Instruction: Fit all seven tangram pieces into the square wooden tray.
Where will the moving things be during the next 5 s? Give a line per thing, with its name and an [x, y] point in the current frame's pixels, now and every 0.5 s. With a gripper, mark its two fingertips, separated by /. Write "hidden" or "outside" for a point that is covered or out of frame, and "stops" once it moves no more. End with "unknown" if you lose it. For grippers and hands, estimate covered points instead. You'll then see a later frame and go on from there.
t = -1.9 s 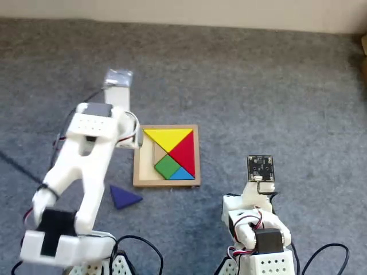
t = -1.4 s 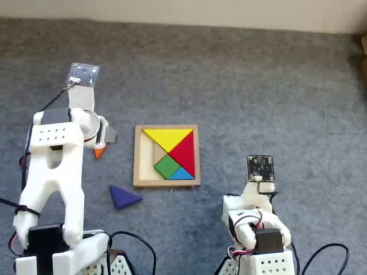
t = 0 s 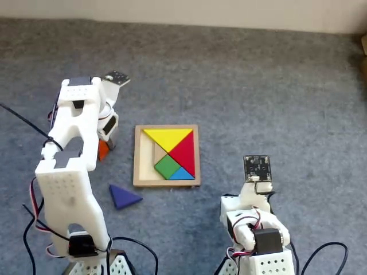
orange parallelogram piece: [102, 146] [116, 147] [130, 148] [139, 147] [144, 147] [150, 146] [149, 151] [147, 154] [147, 154] [144, 155] [142, 154]
left gripper: [95, 140]/[111, 149] [108, 144]/[125, 149] [121, 148]/[139, 149] [128, 149]/[148, 148] [130, 148]/[153, 146] [133, 146]/[159, 144] [132, 151]/[159, 151] [132, 149]/[159, 151] [126, 147]/[153, 148] [127, 154]/[153, 156] [123, 146]/[149, 148]

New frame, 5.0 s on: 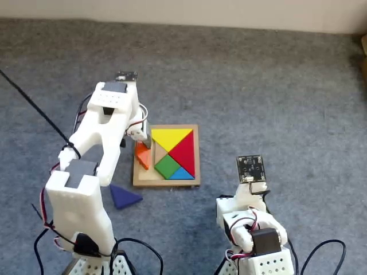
orange parallelogram piece: [142, 154] [146, 154] [141, 150] [145, 149] [145, 149] [144, 146] [144, 144] [143, 142] [148, 147] stops
left gripper: [123, 146]/[149, 148] [118, 154]/[145, 155] [122, 148]/[149, 150] [121, 142]/[147, 144] [116, 154]/[143, 155] [112, 150]/[139, 149] [108, 146]/[134, 144] [106, 143]/[132, 140] [114, 144]/[140, 145] [112, 143]/[139, 143] [101, 163]/[127, 167]

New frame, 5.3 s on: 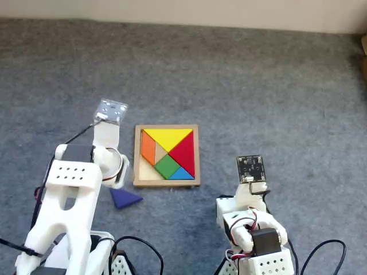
purple triangle piece: [123, 197] [123, 197] [123, 197] [123, 197] [124, 197] [124, 198] [124, 198] [124, 200] [127, 201] [128, 195] [132, 180]
left gripper: [95, 175]/[119, 181] [103, 179]/[119, 191] [111, 182]/[119, 201] [119, 186]/[119, 211] [120, 188]/[119, 213] [122, 190]/[119, 215] [122, 190]/[120, 212] [124, 193]/[122, 219] [125, 194]/[124, 216] [127, 188]/[126, 205] [129, 174]/[130, 190]

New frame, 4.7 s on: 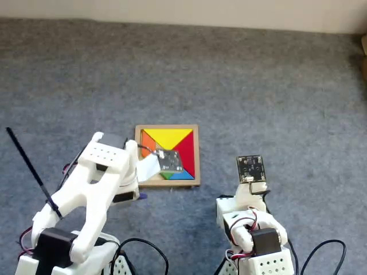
purple triangle piece: [128, 191] [134, 173] [142, 171] [147, 170] stops
left gripper: [127, 184]/[127, 200] [131, 167]/[132, 183] [138, 165]/[139, 182] [142, 158]/[144, 175] [141, 148]/[144, 160] [138, 147]/[141, 157] [135, 147]/[139, 154] [132, 149]/[137, 153] [126, 145]/[132, 148] [115, 149]/[121, 151] [110, 163]/[116, 165]

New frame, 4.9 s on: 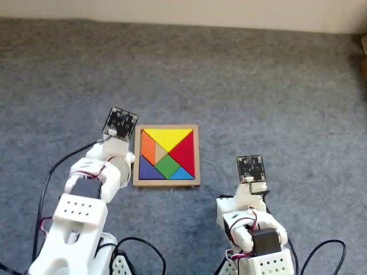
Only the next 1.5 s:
left gripper: [111, 159]/[117, 161] [106, 178]/[112, 180] [104, 191]/[109, 193] [103, 206]/[108, 208]

